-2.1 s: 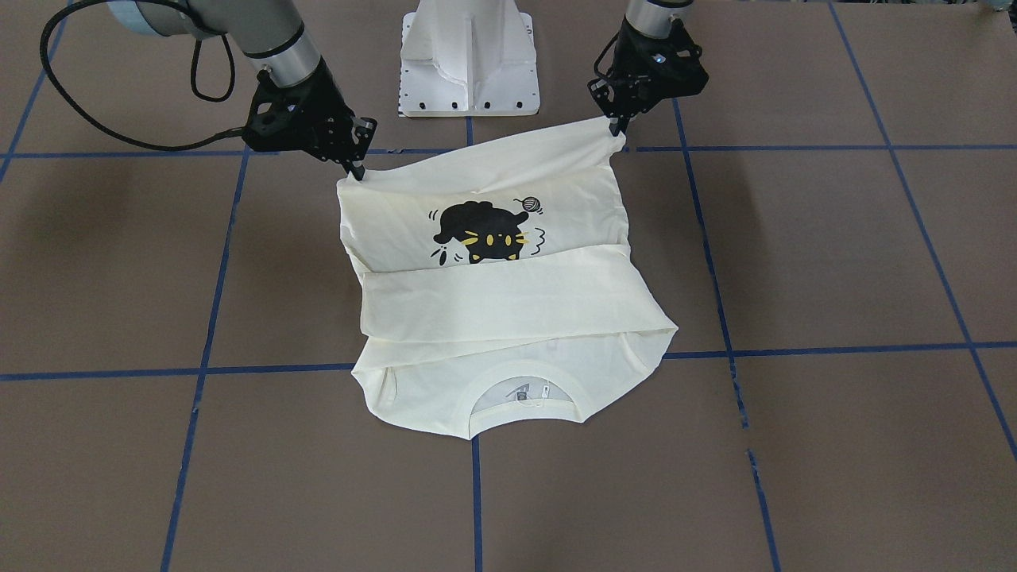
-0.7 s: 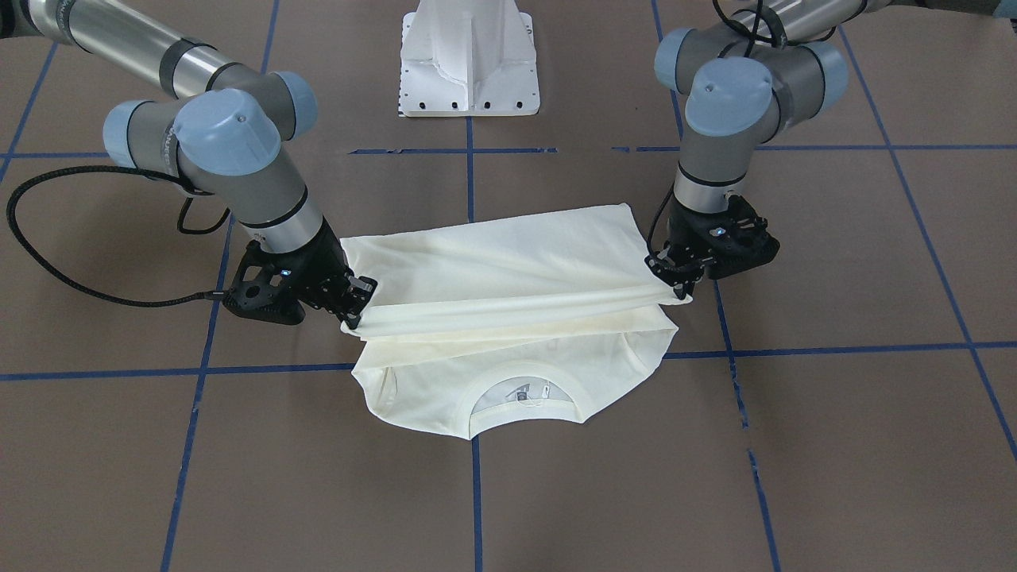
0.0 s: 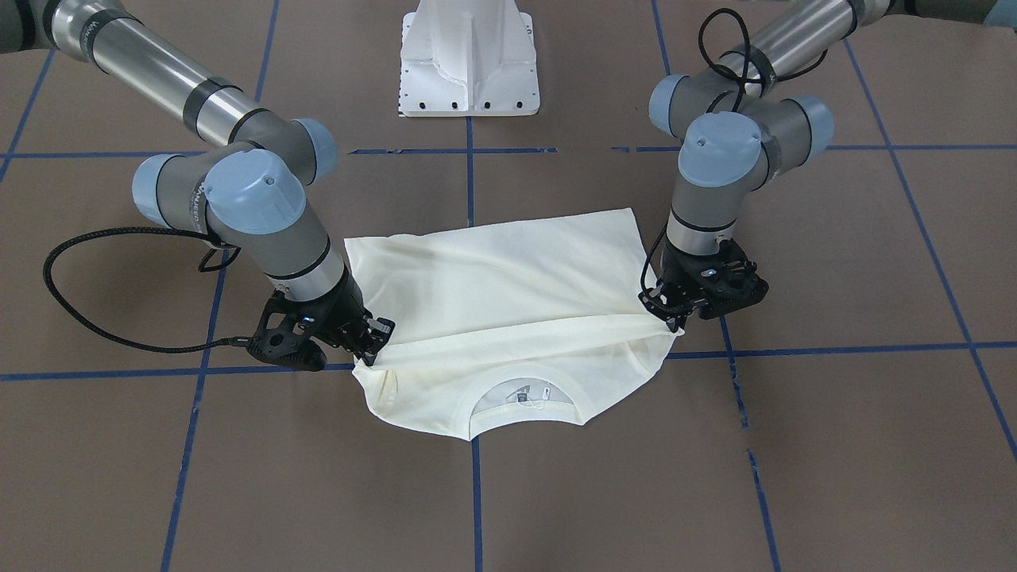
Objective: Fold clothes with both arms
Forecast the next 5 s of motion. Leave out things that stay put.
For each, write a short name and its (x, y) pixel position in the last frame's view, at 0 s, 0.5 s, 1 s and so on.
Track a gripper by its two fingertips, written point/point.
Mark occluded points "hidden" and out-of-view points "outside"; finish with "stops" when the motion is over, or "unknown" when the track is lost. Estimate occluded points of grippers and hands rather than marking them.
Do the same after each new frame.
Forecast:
robot's left gripper: (675, 328)/(673, 329) (675, 328)/(673, 329) (678, 329)/(676, 330) (692, 337)/(690, 338) (692, 342)/(689, 343) (683, 341)/(681, 342) (692, 334)/(663, 344) (701, 305)/(646, 322) (694, 292)/(637, 306) stops
robot's right gripper: (370, 360)/(368, 359) (375, 367)/(373, 367) (363, 389)/(362, 389) (353, 396)/(352, 396) (356, 396)/(354, 396) (367, 388)/(365, 387) (377, 386)/(356, 382) (383, 335)/(330, 329) (363, 259)/(314, 258) (374, 253)/(331, 253) (373, 270)/(341, 270)

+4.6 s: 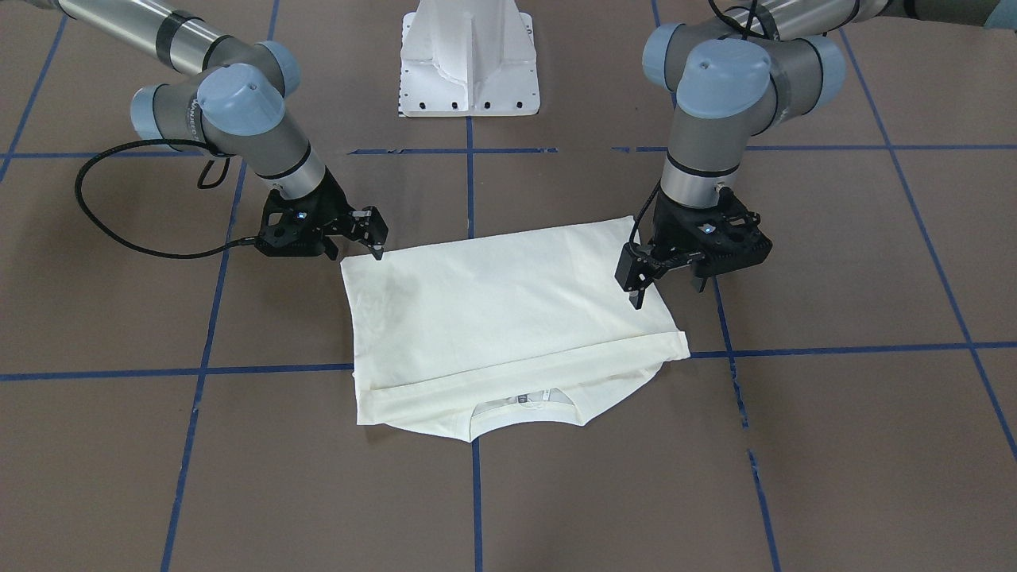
cream T-shirt with black cat print: (505, 324) (505, 324) (505, 324) (505, 324) (447, 289) (383, 250) (359, 229) stops
robot's left gripper: (693, 290)/(636, 305) (693, 291)/(636, 305) (693, 291)/(636, 305) (693, 291)/(636, 305) (690, 290)/(633, 304) (672, 283)/(617, 297) (656, 272)/(600, 285) (605, 230)/(553, 240) (545, 165)/(501, 176) (533, 175)/(493, 185) (529, 179)/(493, 187)
robot's right gripper: (378, 256)/(336, 256) (372, 272)/(339, 272) (371, 274)/(336, 273) (358, 271)/(352, 270) (311, 242)/(310, 242) (255, 157)/(254, 157) (259, 107)/(257, 107) (287, 107)/(251, 109) (298, 135)/(249, 139) (298, 146)/(249, 150) (296, 152)/(247, 156)

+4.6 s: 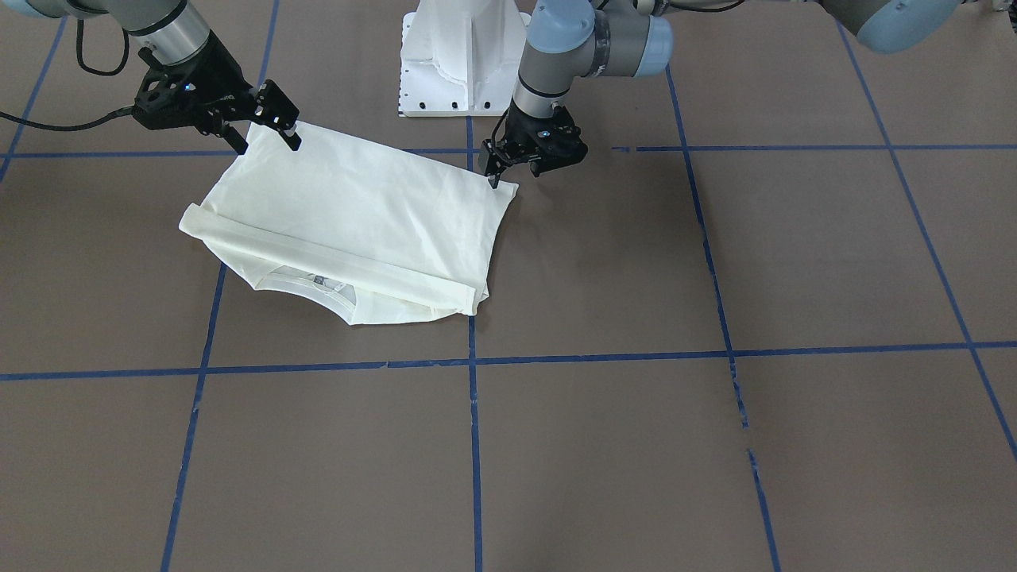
cream T-shirt with black cat print: (356, 224) (356, 224) (356, 224) (362, 227) (389, 242) (416, 260) (438, 287) (460, 314) (472, 329) stops
robot's left gripper: (532, 176)/(493, 186) (528, 181)/(494, 189) (526, 191)/(496, 198) (512, 196)/(502, 198) (520, 216)/(519, 216) (576, 301)/(575, 301) (593, 403)/(592, 403) (568, 446)/(567, 446) (591, 453)/(557, 458) (628, 400)/(569, 407) (660, 298)/(599, 300)
robot's right gripper: (297, 148)/(248, 152) (296, 153)/(247, 156) (295, 153)/(246, 156) (295, 153)/(246, 156) (294, 153)/(245, 156) (293, 154)/(244, 157) (292, 158)/(243, 161) (292, 160)/(243, 162) (303, 168)/(254, 171) (350, 194)/(297, 194) (418, 202)/(363, 204)

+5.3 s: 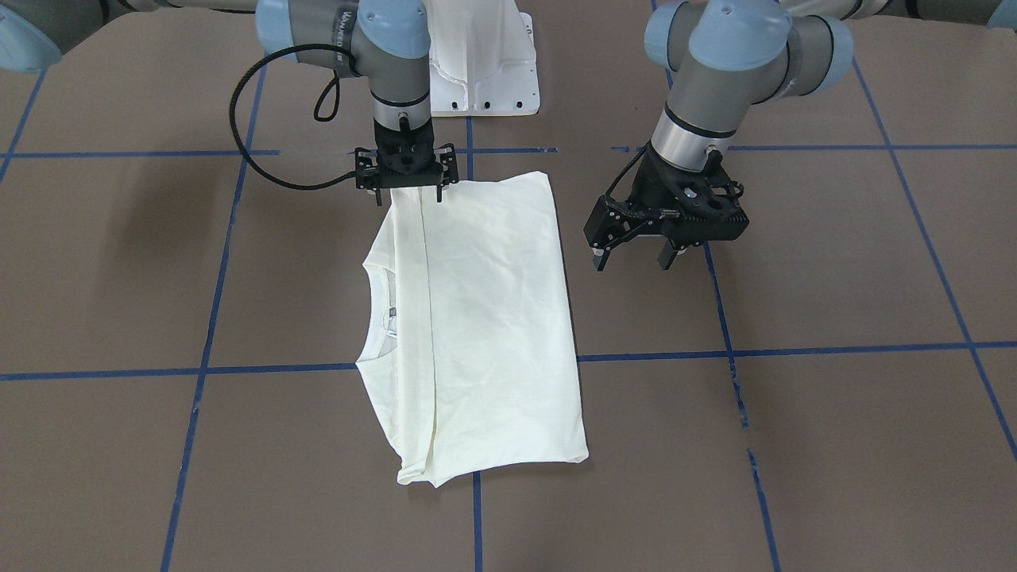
robot's left gripper: (659, 265)/(598, 265) (650, 256)/(591, 255) (646, 255)/(587, 254) (644, 255)/(586, 254) (639, 253)/(581, 252) (624, 245)/(567, 244) (618, 242)/(561, 241) (618, 241)/(561, 239) (594, 215)/(546, 222) (562, 178)/(522, 194) (557, 176)/(523, 191)
robot's right gripper: (437, 199)/(384, 203) (432, 194)/(381, 198) (425, 197)/(375, 200) (420, 200)/(371, 204) (411, 205)/(360, 209) (387, 212)/(335, 215) (360, 218)/(306, 221) (377, 226)/(319, 233) (402, 216)/(343, 227) stops

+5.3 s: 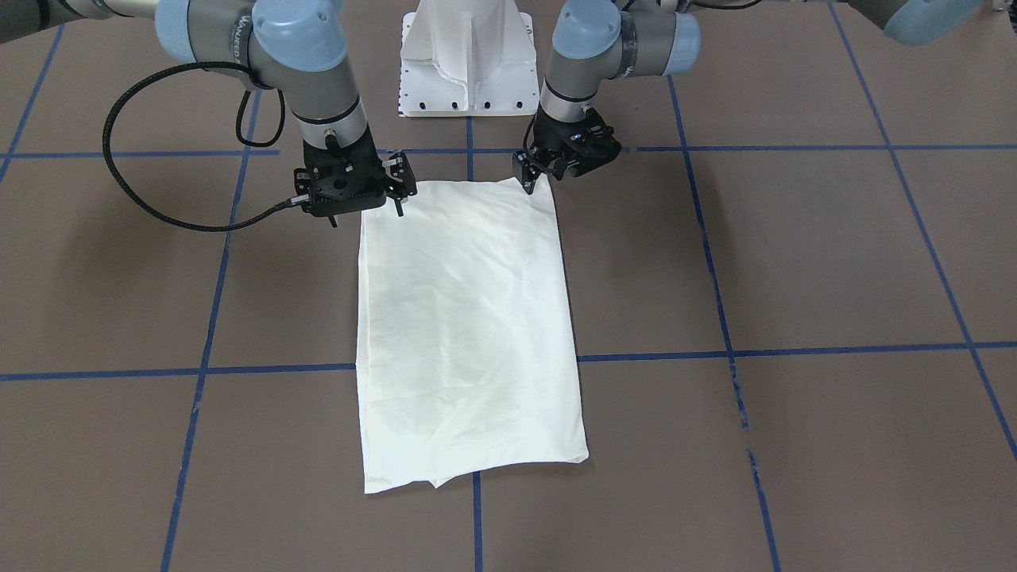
robot's right gripper: (397, 213)/(338, 223) (395, 215)/(336, 225) (394, 216)/(334, 226) (393, 217)/(333, 226) (409, 205)/(352, 205) (433, 193)/(385, 182) (428, 198)/(382, 183) (418, 202)/(374, 186) (417, 201)/(374, 185) (412, 200)/(388, 191) (403, 201)/(400, 200)

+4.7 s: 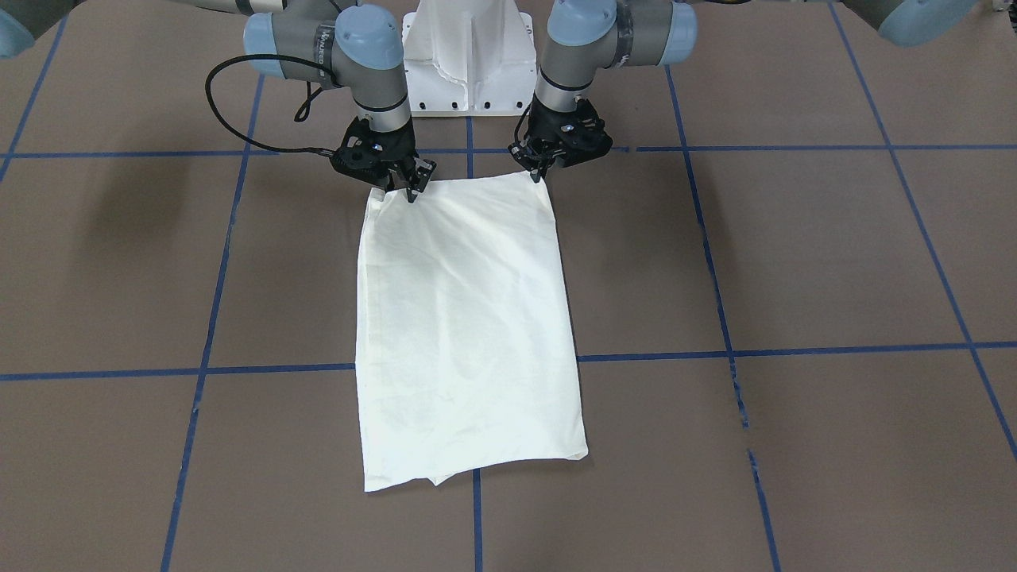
cream T-shirt with black cat print: (467, 329) (466, 329) (469, 313) (471, 280) (469, 254) (469, 261) (469, 287) (471, 300) (473, 311) (477, 322) (481, 336)
robot's left gripper: (536, 180)/(535, 181) (535, 180)/(534, 180) (534, 165)/(532, 165) (531, 123)/(530, 123) (525, 99)/(523, 99) (538, 137)/(536, 137) (547, 214)/(545, 215) (553, 269)/(551, 270) (553, 299)/(551, 299) (550, 332)/(549, 332) (575, 367)/(573, 368)
robot's right gripper: (409, 199)/(393, 193) (407, 202)/(404, 201) (412, 192)/(409, 191) (420, 139)/(417, 139) (416, 130)/(413, 129) (405, 170)/(402, 169) (410, 225)/(406, 225) (416, 278)/(413, 277) (419, 321)/(416, 319) (415, 337)/(404, 331) (413, 359)/(362, 336)

